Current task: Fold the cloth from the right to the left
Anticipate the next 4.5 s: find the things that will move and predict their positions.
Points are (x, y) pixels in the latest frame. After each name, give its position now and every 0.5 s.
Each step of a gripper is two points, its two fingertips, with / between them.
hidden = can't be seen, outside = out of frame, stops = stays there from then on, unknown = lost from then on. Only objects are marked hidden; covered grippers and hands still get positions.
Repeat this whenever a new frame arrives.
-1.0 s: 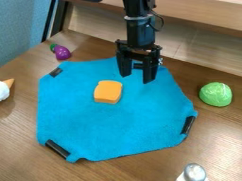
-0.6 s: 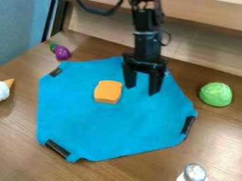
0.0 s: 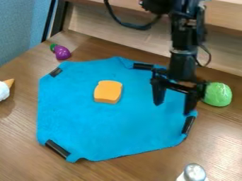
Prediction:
blue cloth: (113, 109) (113, 109) (114, 110) (120, 112) (124, 114) (113, 111) (106, 105) (100, 104) (96, 107) (94, 108)
orange toy bread slice: (108, 92) (108, 92) (110, 92) (116, 94) (126, 97) (126, 97) hidden hidden hidden hidden
black robot gripper: (158, 104)/(187, 114) (171, 118)/(202, 130) (181, 126)/(205, 136) (193, 130)/(200, 133) (187, 115)/(192, 116) (144, 82)/(150, 80) (102, 71)/(107, 69) (85, 72)/(91, 70) (79, 84)/(85, 82) (77, 79)/(94, 79)

